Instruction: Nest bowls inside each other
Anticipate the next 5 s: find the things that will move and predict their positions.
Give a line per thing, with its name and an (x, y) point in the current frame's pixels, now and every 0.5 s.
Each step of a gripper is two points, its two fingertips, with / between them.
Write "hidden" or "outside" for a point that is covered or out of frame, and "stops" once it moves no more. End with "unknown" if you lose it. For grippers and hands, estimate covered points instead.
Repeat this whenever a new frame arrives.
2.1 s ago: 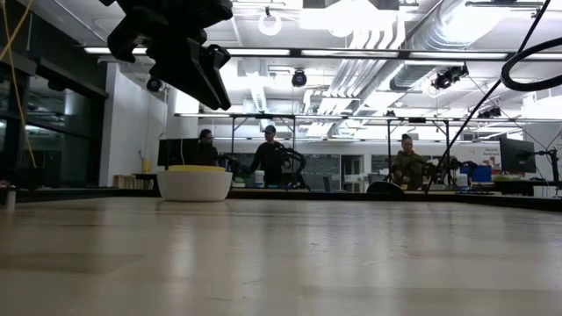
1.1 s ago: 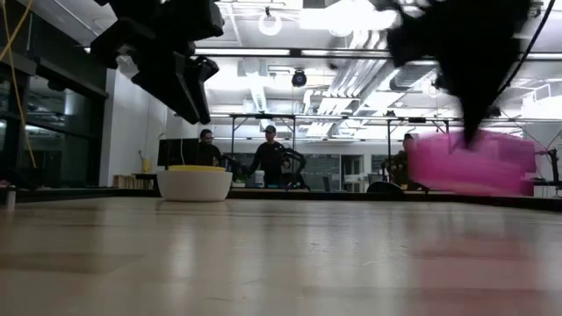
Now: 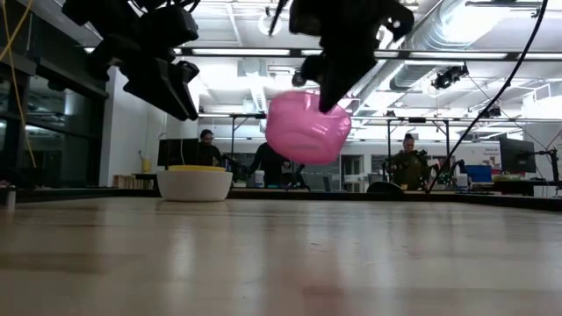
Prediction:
pink plastic bowl: (308, 127) (281, 102) (253, 77) (233, 56) (232, 68) (240, 93) (249, 105) (252, 101) (250, 101) (248, 104) (247, 107)
robot's left gripper: (200, 111)/(192, 111) (206, 99)/(195, 98) (198, 61)/(178, 58) (209, 47)/(189, 49) (202, 35)/(180, 38) (191, 41)/(167, 43) (197, 58)/(173, 62) (212, 70)/(200, 72) (207, 62)/(196, 64) (209, 88)/(197, 90) (200, 94)/(199, 94)
robot's right gripper: (324, 107)/(324, 107) (328, 114)/(328, 114) (301, 73)/(301, 73) (280, 35)/(280, 35) (279, 44)/(278, 44) (287, 92)/(287, 92) (298, 100)/(298, 100) (304, 98)/(304, 98) (301, 101)/(301, 101) stops

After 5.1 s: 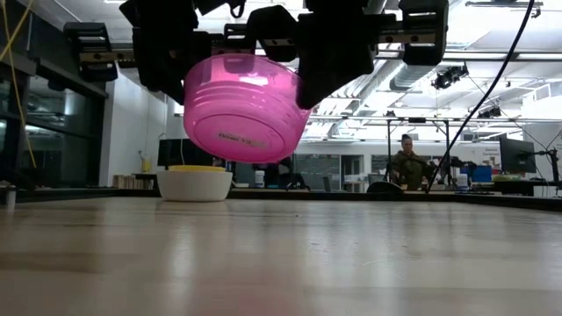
pink plastic bowl: (247, 108) (247, 103) (249, 103) (241, 131) (225, 153) (211, 149) (201, 158) (196, 166) (196, 172) stops
robot's left gripper: (200, 94)/(200, 94) (203, 92)/(203, 92) (202, 92)/(202, 92) (204, 108)/(204, 108) (215, 141)/(215, 141) (203, 137)/(203, 137) (199, 139)/(199, 139) (197, 155)/(197, 155) (200, 154)/(199, 154) (208, 145)/(207, 145) (227, 113)/(226, 113)
robot's right gripper: (299, 101)/(299, 101) (289, 94)/(275, 90) (281, 80)/(266, 68) (297, 16)/(287, 8) (340, 37)/(335, 35) (341, 65)/(338, 63) (336, 76)/(335, 73) (338, 76)/(336, 74) (337, 77)/(335, 75) (333, 81)/(332, 80) (331, 95)/(332, 93)

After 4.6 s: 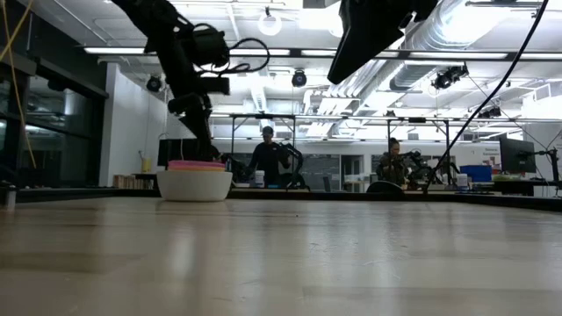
robot's left gripper: (211, 140)/(210, 140) (227, 104)/(227, 104) (213, 42)/(212, 40) (215, 61)/(213, 59) (236, 23)/(234, 19) (249, 18)/(248, 13) (261, 23)/(260, 18) stops
robot's right gripper: (333, 82)/(331, 80) (338, 99)/(339, 97) (373, 91)/(373, 89) (423, 65)/(423, 64) (464, 66)/(454, 73) (537, 24)/(502, 46) outside/(534, 15) outside/(538, 31) outside/(537, 31) outside outside

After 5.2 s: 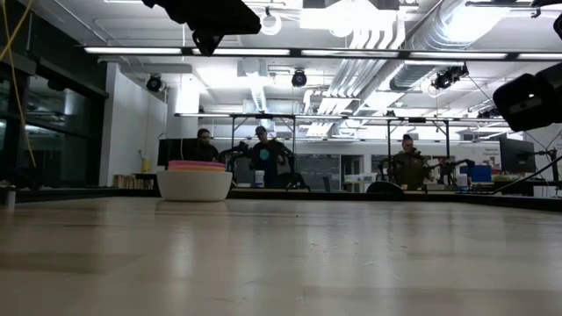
robot's left gripper: (262, 20)/(261, 15) (261, 17)/(260, 12) (248, 28)/(245, 24) (169, 67)/(163, 65) (119, 86)/(111, 85) (104, 79)/(95, 78) (86, 94)/(78, 93) (70, 87)/(60, 86) stops

